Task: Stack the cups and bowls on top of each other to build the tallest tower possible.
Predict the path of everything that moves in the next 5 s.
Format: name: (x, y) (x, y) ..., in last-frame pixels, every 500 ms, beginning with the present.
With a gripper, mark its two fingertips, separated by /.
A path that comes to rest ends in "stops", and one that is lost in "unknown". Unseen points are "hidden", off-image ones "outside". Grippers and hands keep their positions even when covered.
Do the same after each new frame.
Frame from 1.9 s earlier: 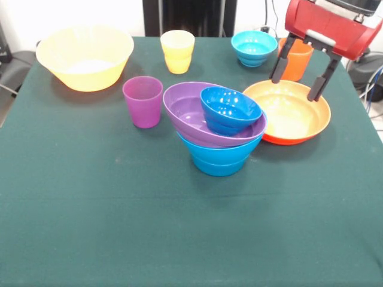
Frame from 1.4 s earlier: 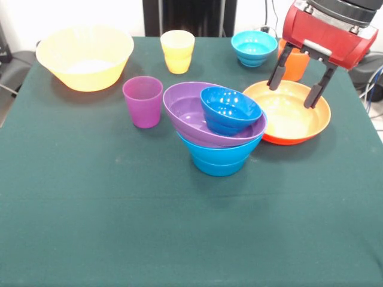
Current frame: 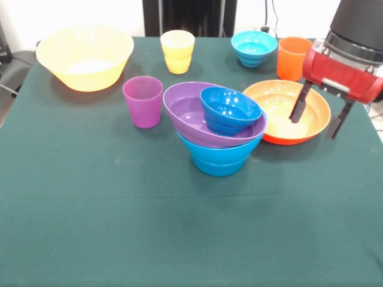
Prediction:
orange shallow bowl: (286, 112) (286, 112) (286, 112) (285, 111) (285, 112) (285, 112) (284, 114) (284, 114) (293, 97) (317, 54) (326, 24)
gripper: (326, 137)/(300, 124) (312, 144)/(288, 132) (304, 141)/(283, 129) (310, 141)/(290, 130) (324, 150)/(303, 139) (322, 150)/(302, 139) (316, 147)/(305, 141) (317, 140)/(317, 140) (325, 115)/(325, 115) (366, 44)/(366, 44) outside

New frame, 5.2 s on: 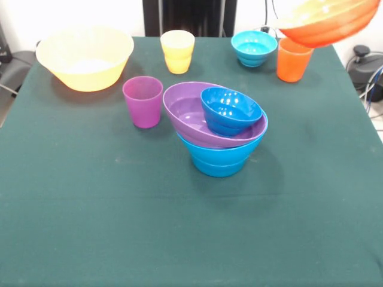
orange shallow bowl: (327, 16) (285, 41) (255, 70) (239, 82) (238, 85) (241, 88) (216, 96) (196, 101) (194, 101) (198, 100) (204, 101)
gripper: outside (346, 14)/(346, 14) (302, 59)/(302, 59) (284, 80)/(284, 80) (279, 89)/(279, 89) (278, 98)/(278, 98) (257, 123)/(257, 123) (229, 139)/(229, 139) (226, 139)/(226, 139) (238, 133)/(238, 133) (248, 115)/(248, 115)

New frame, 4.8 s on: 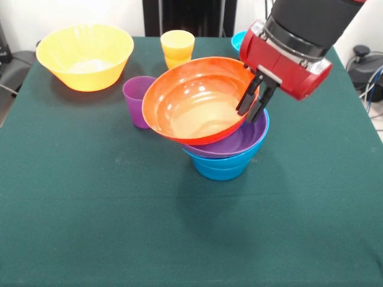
orange shallow bowl: (200, 100) (213, 103) stops
gripper: (246, 118)/(246, 118) (261, 120)/(240, 103) (262, 128)/(238, 111) (261, 122)/(237, 105) (278, 60)/(249, 43) outside outside outside outside outside (380, 25)/(347, 13)

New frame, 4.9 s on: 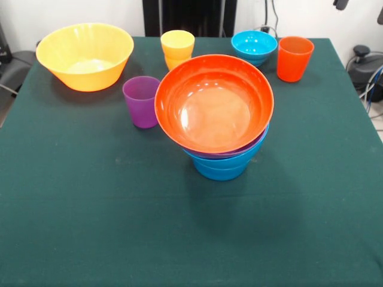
gripper: (382, 21)/(349, 9) (372, 38)/(340, 26) (350, 45)/(320, 32) (321, 50)/(293, 36) (303, 54)/(278, 40) (266, 52)/(243, 37) (198, 35)/(179, 19) (142, 18)/(126, 3) (101, 32)/(88, 19) (93, 60)/(80, 48) (105, 71)/(91, 59)

